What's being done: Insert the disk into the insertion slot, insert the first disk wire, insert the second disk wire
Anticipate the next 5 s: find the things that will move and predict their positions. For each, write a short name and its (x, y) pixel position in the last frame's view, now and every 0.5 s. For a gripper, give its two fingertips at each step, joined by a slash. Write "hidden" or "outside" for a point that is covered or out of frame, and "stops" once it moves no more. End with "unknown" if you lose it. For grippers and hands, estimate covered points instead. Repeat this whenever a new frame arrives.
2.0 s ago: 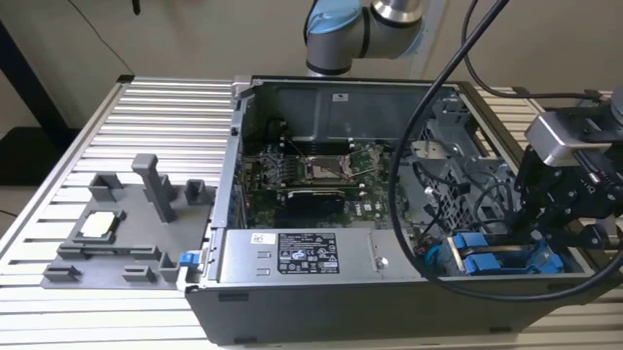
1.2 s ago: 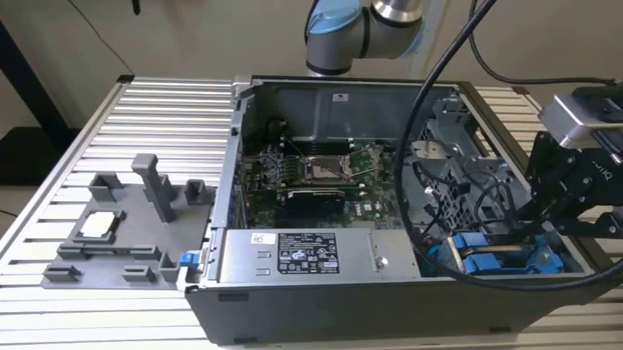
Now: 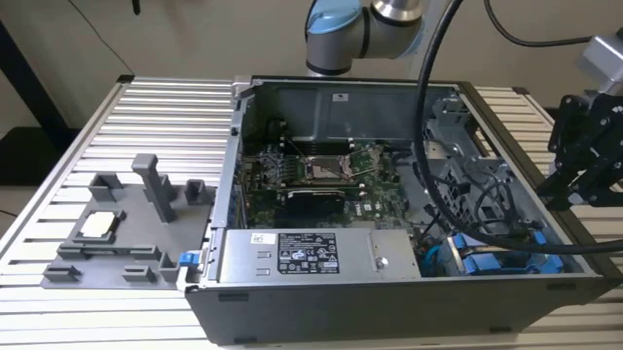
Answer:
gripper: (545, 192)/(554, 206) (545, 191)/(554, 205) (537, 182)/(546, 195) (529, 171)/(537, 183) (517, 170)/(525, 182) (501, 171)/(508, 183) (484, 173)/(490, 185) (471, 173)/(478, 185) (466, 173)/(472, 184) (460, 174)/(467, 185) (456, 171)/(462, 182)

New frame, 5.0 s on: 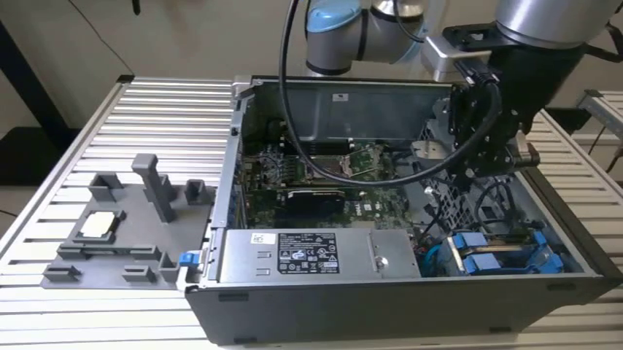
black disk wire: (441, 196) (441, 196) (441, 196) (441, 196) (441, 196) (441, 196) (441, 196) (442, 198) (443, 199) (445, 202) (450, 207)
gripper: (456, 171)/(462, 182) (456, 174)/(463, 185) (458, 180)/(465, 190) (458, 181)/(465, 192) (458, 182)/(465, 193) (457, 183)/(464, 193) (457, 183)/(464, 193) (458, 184)/(463, 192) (459, 186)/(462, 190) (460, 187)/(463, 191) (467, 196)/(469, 199)

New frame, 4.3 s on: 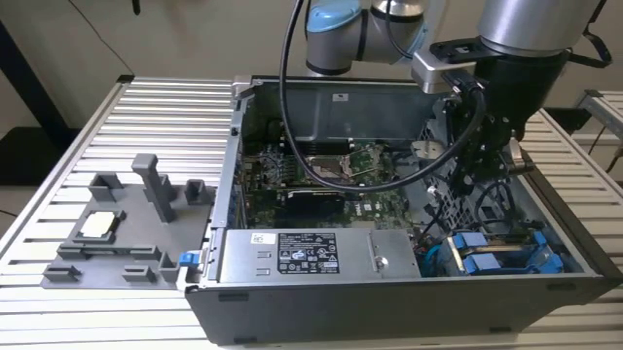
black disk wire: (443, 199) (448, 205) (453, 211) (458, 216) (460, 220) (460, 223) stops
gripper: (459, 186)/(462, 190) (464, 192)/(467, 196) (471, 201)/(474, 205) (478, 208)/(481, 212) (484, 211)/(487, 215) (491, 213)/(494, 217) (497, 214)/(500, 218) (499, 215)/(502, 220) (501, 222)/(504, 227) (500, 222)/(503, 226) (498, 218)/(501, 223)

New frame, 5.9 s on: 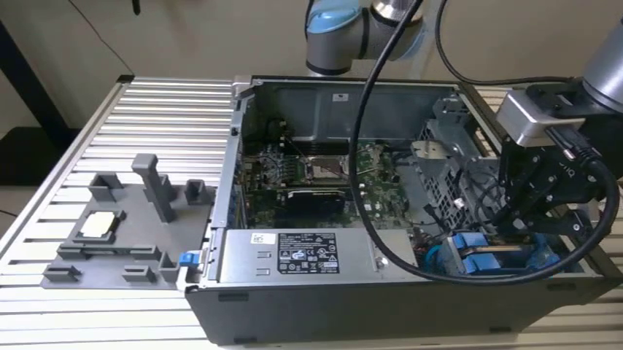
gripper: (502, 223)/(505, 228) (502, 226)/(504, 230) (503, 225)/(506, 229) (502, 224)/(505, 229) (501, 225)/(504, 230) (501, 226)/(503, 231) (500, 228)/(502, 232) (500, 228)/(502, 233) (500, 228)/(502, 233) (505, 218)/(510, 228) (513, 207)/(519, 218)

